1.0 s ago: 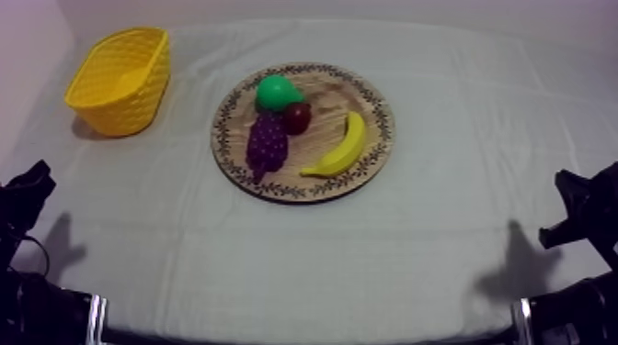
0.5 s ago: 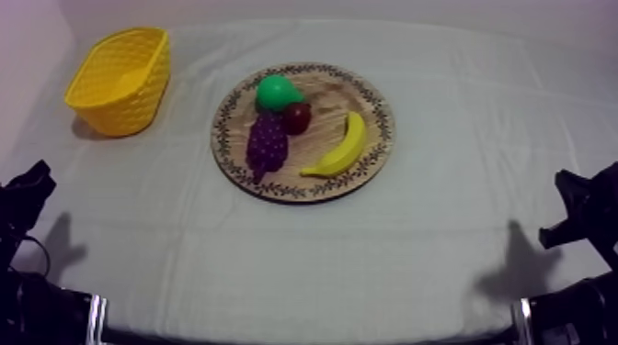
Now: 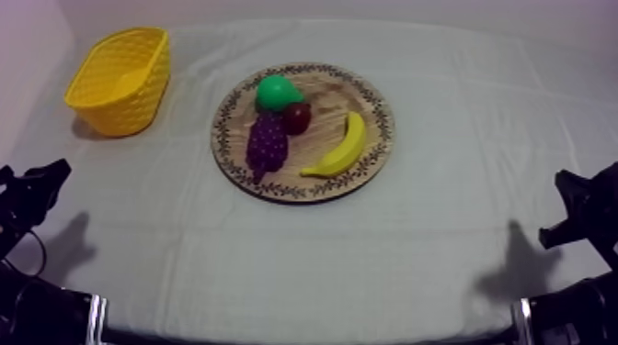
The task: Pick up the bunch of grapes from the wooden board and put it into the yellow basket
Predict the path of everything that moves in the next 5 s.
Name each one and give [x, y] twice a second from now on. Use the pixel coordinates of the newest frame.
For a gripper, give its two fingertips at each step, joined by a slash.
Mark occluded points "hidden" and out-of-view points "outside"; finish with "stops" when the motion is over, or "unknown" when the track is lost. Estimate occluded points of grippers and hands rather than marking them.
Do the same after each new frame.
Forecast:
purple grape bunch: [267, 146] [267, 146] [267, 146] [267, 146] [267, 146] [267, 146] [267, 142] [265, 134] [262, 126] [237, 81] [175, 39]
robot's left gripper: [66, 174]/[66, 174] [85, 146]/[85, 146] [127, 106]/[127, 106] [205, 93]/[205, 93] [235, 103]/[263, 109] [217, 114]/[284, 128] [235, 134]/[296, 152] [239, 142]/[295, 159] [242, 143]/[284, 155] [227, 84]/[273, 95] [153, 43]/[197, 48]

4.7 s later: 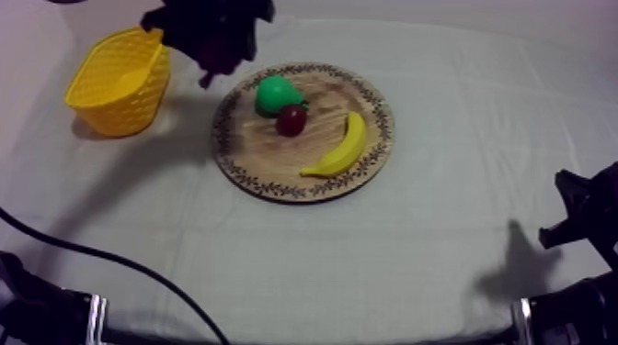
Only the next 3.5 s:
purple grape bunch: [220, 53] [145, 30] [122, 39] [114, 57] [118, 88] [118, 98] stops
robot's left gripper: [200, 55]/[247, 64] [126, 34]/[167, 35] [81, 35]/[118, 31] [95, 64]/[131, 61] [92, 78]/[139, 72] [71, 65]/[122, 54] [54, 82]/[89, 75] [51, 133]/[60, 131]

